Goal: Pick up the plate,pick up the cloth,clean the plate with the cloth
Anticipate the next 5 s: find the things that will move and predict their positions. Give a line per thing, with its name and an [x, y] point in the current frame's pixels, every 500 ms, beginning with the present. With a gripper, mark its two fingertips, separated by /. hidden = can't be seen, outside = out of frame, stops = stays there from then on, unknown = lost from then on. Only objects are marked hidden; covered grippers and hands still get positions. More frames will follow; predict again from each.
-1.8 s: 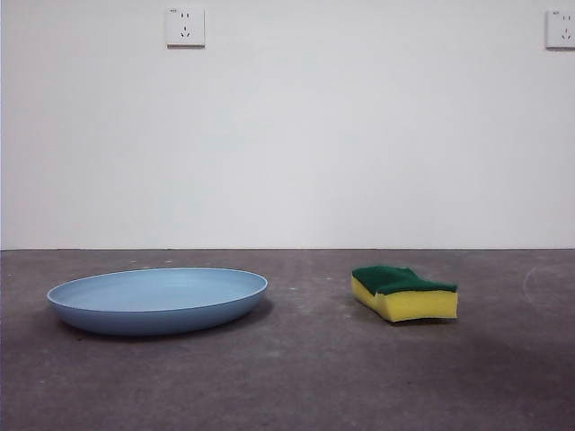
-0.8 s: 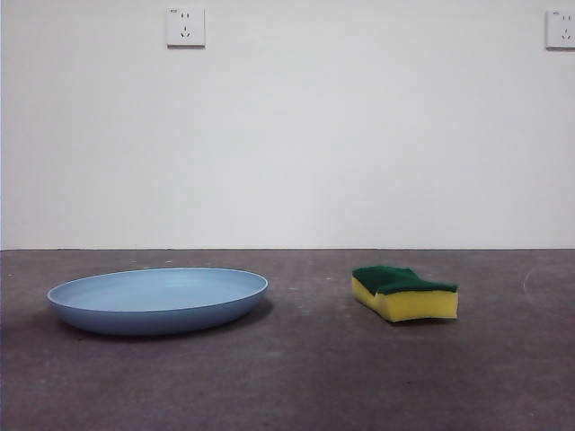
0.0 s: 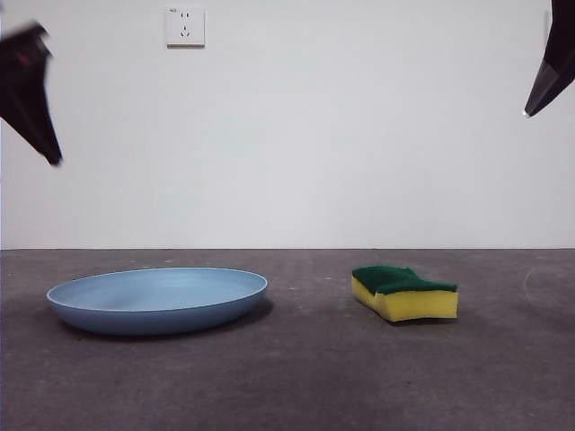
blue plate: [157, 301] [157, 301] [159, 280] [152, 211] [124, 119] [129, 149] [182, 174] [262, 165] [267, 165] [297, 136] [292, 156]
green and yellow sponge: [404, 294] [404, 294] [404, 294] [404, 294] [404, 294] [383, 222] [322, 139] [306, 155] [349, 160] [266, 138] [318, 140]
left gripper: [57, 165]/[0, 178] [94, 263]/[51, 274] [90, 271]/[76, 275] [74, 192]/[62, 193] [35, 100]/[23, 103] [46, 125]/[35, 128] [102, 148]/[91, 149] [173, 137]/[164, 137] [176, 136]/[167, 136] [200, 115]/[191, 117] [192, 133]/[183, 135]
right gripper: [526, 115]/[573, 144] [526, 115]/[573, 144] [502, 108]/[557, 139] [437, 148]/[502, 173] [375, 281]/[435, 279] [373, 219]/[404, 212] [329, 129]/[342, 128] [310, 145]/[324, 144] [350, 152]/[362, 148] [274, 134]/[288, 132] [318, 138]/[331, 134]

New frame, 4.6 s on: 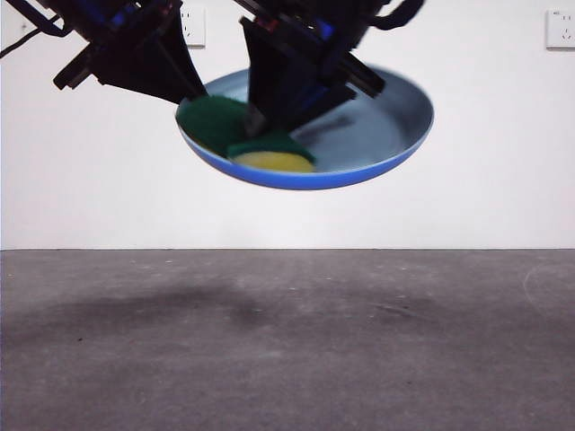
blue plate: [305, 127] [288, 165] [255, 171] [177, 268] [174, 288] [173, 304] stops
green and yellow sponge: [244, 137] [339, 141] [343, 182] [413, 7] [414, 38] [403, 121] [399, 283] [405, 293] [410, 295] stops
left gripper: [207, 108]/[198, 110] [188, 141]/[179, 142] [166, 144]/[156, 145] [101, 235]/[92, 234] [121, 156]/[83, 162] [133, 42]/[70, 62] [102, 1]/[36, 25] [100, 0]/[34, 25] [99, 0]/[33, 25] outside outside
right gripper: [253, 133]/[270, 133] [336, 140]/[348, 135] [348, 174]/[363, 170] outside outside [406, 117]/[421, 113] [392, 278]/[417, 270] [393, 188]/[439, 190] [394, 119]/[455, 129] outside outside

